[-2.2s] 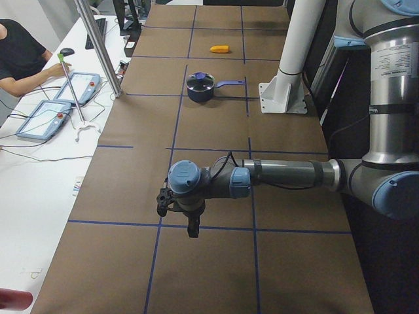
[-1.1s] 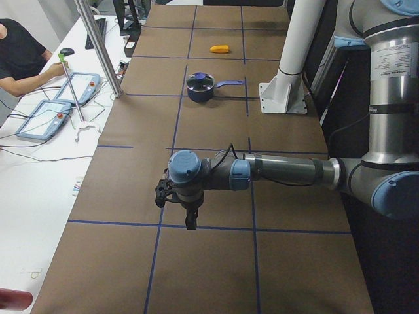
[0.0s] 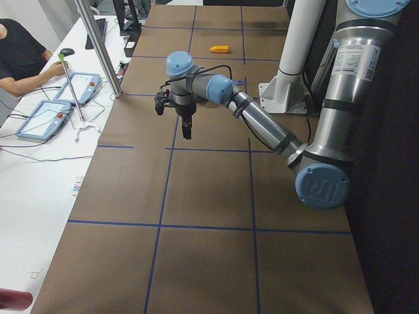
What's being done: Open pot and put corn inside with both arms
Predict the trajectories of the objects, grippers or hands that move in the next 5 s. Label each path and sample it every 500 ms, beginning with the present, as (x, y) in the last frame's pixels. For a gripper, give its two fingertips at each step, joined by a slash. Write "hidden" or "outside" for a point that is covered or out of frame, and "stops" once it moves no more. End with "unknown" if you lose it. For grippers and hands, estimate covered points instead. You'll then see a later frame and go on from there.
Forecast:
glass lid with blue knob: hidden hidden (200, 81) (200, 81) (200, 81) (200, 81) (200, 81) (200, 79) (199, 76) (197, 84) (197, 97)
robot's left gripper: (189, 138)/(189, 121) (199, 106)/(198, 92) (202, 83)/(200, 71) (201, 74)/(199, 64) (201, 74)/(198, 65) (201, 79)/(199, 69) (203, 81)/(200, 72) (203, 82)/(201, 74) (202, 77)/(201, 70) (200, 83)/(199, 76) (198, 99)/(198, 91)

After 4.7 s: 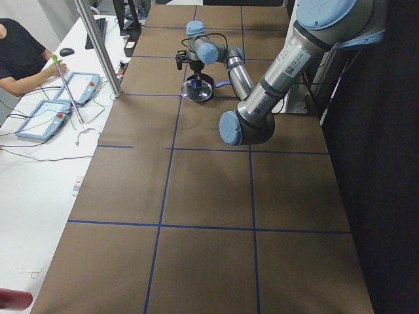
glass lid with blue knob: (196, 90) (198, 103) (199, 116) (200, 127) stops
yellow corn cob: hidden hidden (219, 49) (219, 49) (219, 49) (219, 49) (219, 49) (219, 49) (219, 49) (218, 48) (209, 44)
robot's left gripper: (199, 90)/(198, 83) (199, 104)/(199, 96) (201, 117)/(200, 109) (203, 128)/(202, 120) (204, 129)/(204, 121) (204, 127)/(203, 115) (200, 123)/(199, 110) (198, 120)/(197, 107) (199, 117)/(197, 105) (198, 116)/(197, 103) (190, 121)/(192, 107)
robot's right gripper: outside (205, 8)/(207, 4) (205, 21)/(207, 18) (207, 30)/(210, 25) (208, 31)/(210, 26) (210, 35)/(213, 30) (215, 46)/(217, 40) (219, 51)/(221, 45) (220, 52)/(221, 46) (220, 50)/(220, 47) (209, 43)/(210, 41)

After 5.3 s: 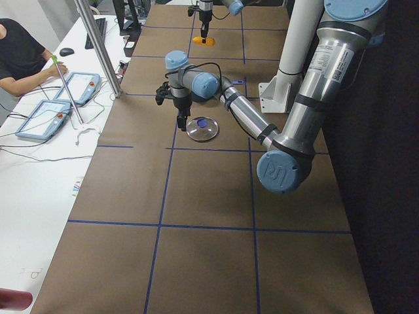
yellow corn cob: (204, 41) (202, 55) (200, 68) (200, 77) (200, 81) (201, 86) stops
robot's left gripper: (184, 132)/(188, 118) (175, 158)/(183, 142) (171, 176)/(180, 159) (168, 186)/(178, 168) (168, 189)/(178, 171) (166, 200)/(176, 181) (171, 222)/(180, 200) (178, 232)/(184, 208) (184, 237)/(189, 213) stops
robot's right gripper: (203, 43)/(205, 41) (197, 58)/(199, 55) (198, 74)/(199, 71) (198, 77)/(200, 72) (197, 77)/(201, 69) (193, 65)/(196, 58) (189, 36)/(190, 29) (193, 12)/(193, 7) (197, 4)/(197, 1) (204, 4)/outside (206, 3)/outside

